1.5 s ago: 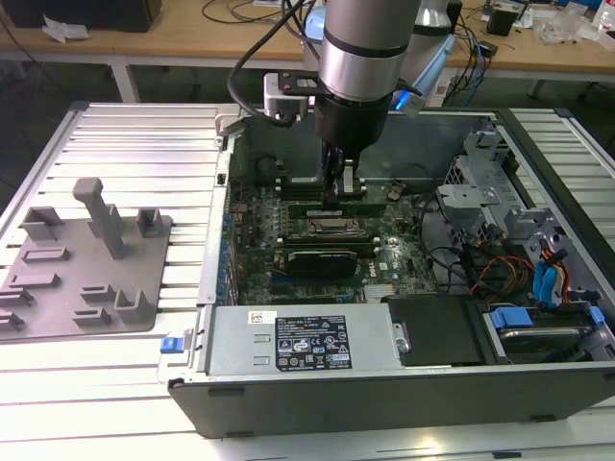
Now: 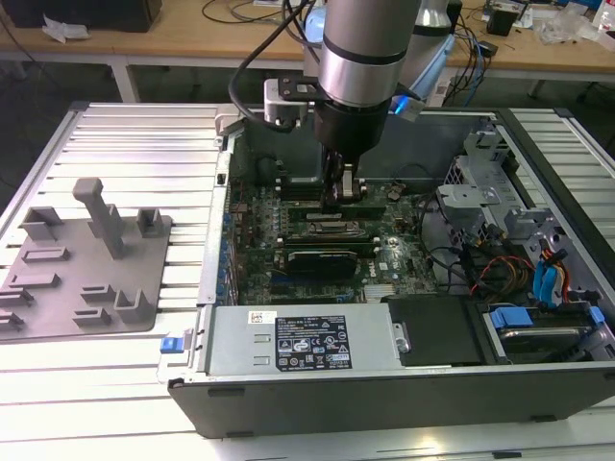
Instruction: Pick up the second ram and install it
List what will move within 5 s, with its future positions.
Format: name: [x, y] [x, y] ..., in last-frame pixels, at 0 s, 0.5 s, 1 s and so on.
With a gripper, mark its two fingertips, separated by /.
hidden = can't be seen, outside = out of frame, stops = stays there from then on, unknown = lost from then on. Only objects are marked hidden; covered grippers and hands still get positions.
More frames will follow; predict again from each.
green RAM stick: [336, 214] [336, 215] [336, 216] [336, 216] [336, 217] [335, 221] [335, 224] [335, 224] [334, 226] stops
gripper: [326, 223]/[326, 223] [326, 223]/[326, 223] [326, 224]/[326, 224] [326, 225]/[326, 225] [326, 226]/[326, 226] [326, 230]/[326, 230] [326, 233]/[326, 233] [325, 233]/[325, 233] [325, 233]/[325, 233] [325, 235]/[325, 235] [324, 238]/[324, 238]

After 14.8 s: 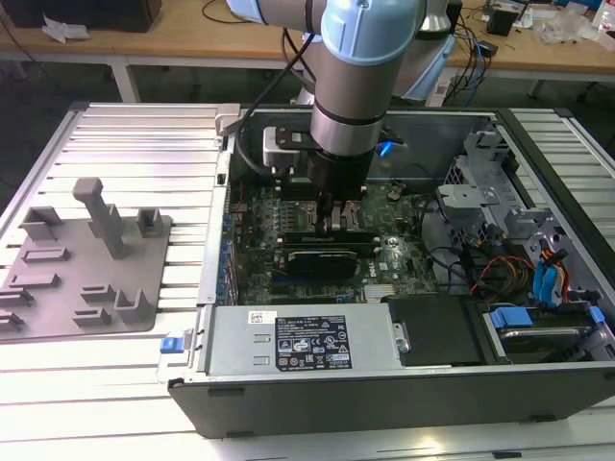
gripper: [320, 247]/[320, 247] [319, 248]/[319, 248] [319, 248]/[319, 248] [319, 243]/[320, 251] [320, 236]/[321, 243] [321, 231]/[322, 239] [331, 231]/[332, 238] stops

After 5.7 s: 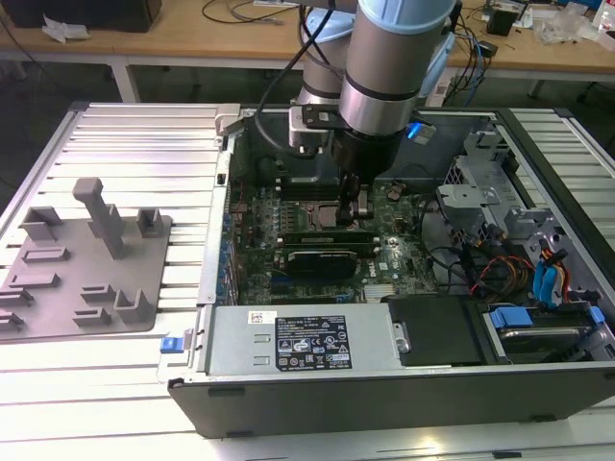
gripper: [339, 234]/[339, 234] [349, 234]/[349, 234] [358, 234]/[358, 234] [370, 234]/[370, 234] [370, 236]/[370, 236] [369, 237]/[369, 237] [369, 238]/[369, 238] [368, 240]/[368, 240] stops

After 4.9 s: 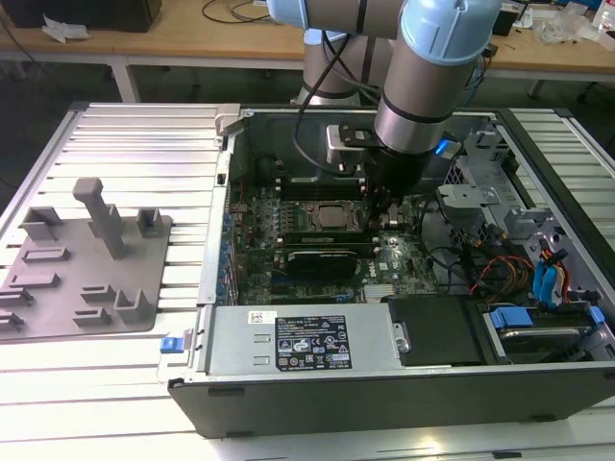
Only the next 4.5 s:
gripper: [367, 243]/[367, 243] [367, 243]/[367, 243] [367, 241]/[367, 241] [368, 236]/[368, 236] [353, 237]/[353, 237] [331, 237]/[331, 237] [316, 238]/[316, 238] [312, 238]/[312, 238] stops

